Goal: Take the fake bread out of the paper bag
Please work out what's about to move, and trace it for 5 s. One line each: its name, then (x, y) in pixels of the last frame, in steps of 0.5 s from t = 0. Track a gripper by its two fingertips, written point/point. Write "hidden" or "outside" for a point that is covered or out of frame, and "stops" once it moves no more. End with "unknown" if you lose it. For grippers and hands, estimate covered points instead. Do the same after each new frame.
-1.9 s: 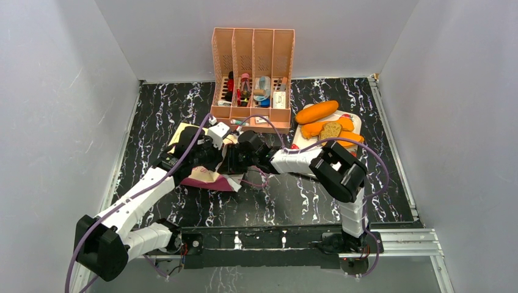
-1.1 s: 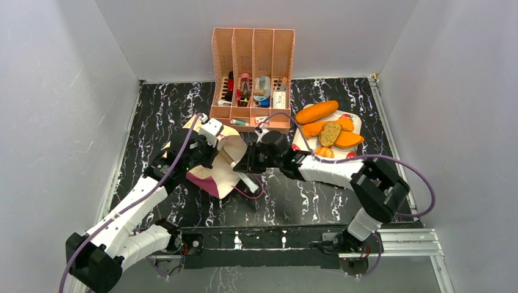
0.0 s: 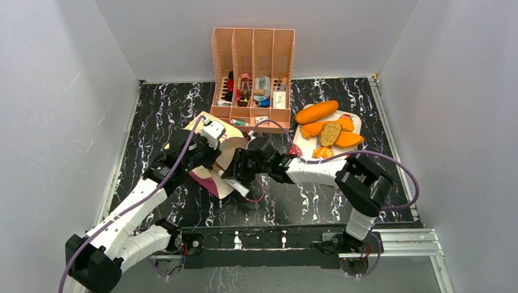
pink and tan paper bag: (206, 156) (204, 152) (206, 158) (201, 154) (192, 151) (189, 148) (196, 144) (213, 130) (224, 130) (234, 130) (244, 131)
golden fake croissant: hidden hidden hidden (218, 153) (234, 146) (264, 140) (291, 138) (301, 144) stops
metal tongs: (224, 176) (216, 173) (223, 174) (243, 165) (263, 163) (289, 162) (307, 161) (312, 164) (313, 166) stops
robot's left gripper: (221, 151)/(221, 151) (220, 152)/(220, 152) (219, 153)/(219, 153) (215, 149)/(215, 149) (208, 146)/(208, 146) (205, 143)/(205, 143) (205, 126)/(205, 126) (213, 116)/(213, 116) (219, 125)/(219, 125) (226, 119)/(226, 119) (231, 125)/(231, 125)
robot's right gripper: (222, 177)/(227, 179) (214, 173)/(218, 175) (224, 174)/(227, 176) (241, 167)/(244, 169) (267, 168)/(270, 169) (292, 166)/(295, 167) (307, 162)/(311, 164) (311, 167)/(315, 169) (309, 173)/(313, 175) (309, 173)/(316, 176) (312, 165)/(319, 169)

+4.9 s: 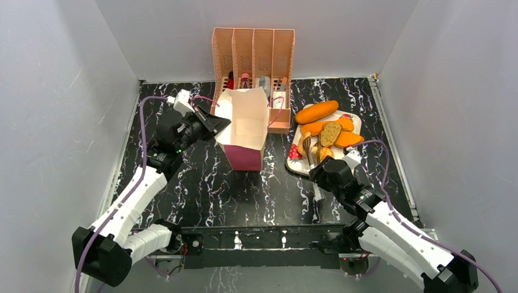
pink and tan paper bag: (244, 130) (244, 136) (244, 142) (244, 143) (242, 143) (237, 143) (232, 143) stops
metal tongs: (314, 168) (297, 177) (280, 186) stops
robot's left gripper: (229, 120)/(229, 120) (231, 126)/(231, 126) (231, 129)/(232, 128) (229, 132)/(234, 128) (225, 124)/(232, 119) (207, 123)/(217, 118) (192, 123)/(204, 118) (185, 119)/(198, 114) (162, 78)/(180, 72) (132, 107)/(143, 100) (150, 130)/(161, 124)
robot's right gripper: (311, 171)/(318, 175) (313, 163)/(320, 166) (313, 162)/(320, 166) (304, 161)/(312, 164) (293, 155)/(300, 157) (284, 151)/(292, 153) (280, 149)/(287, 150) (280, 147)/(288, 149) (303, 102)/(313, 105) (340, 93)/(358, 101) (341, 103)/(360, 117)

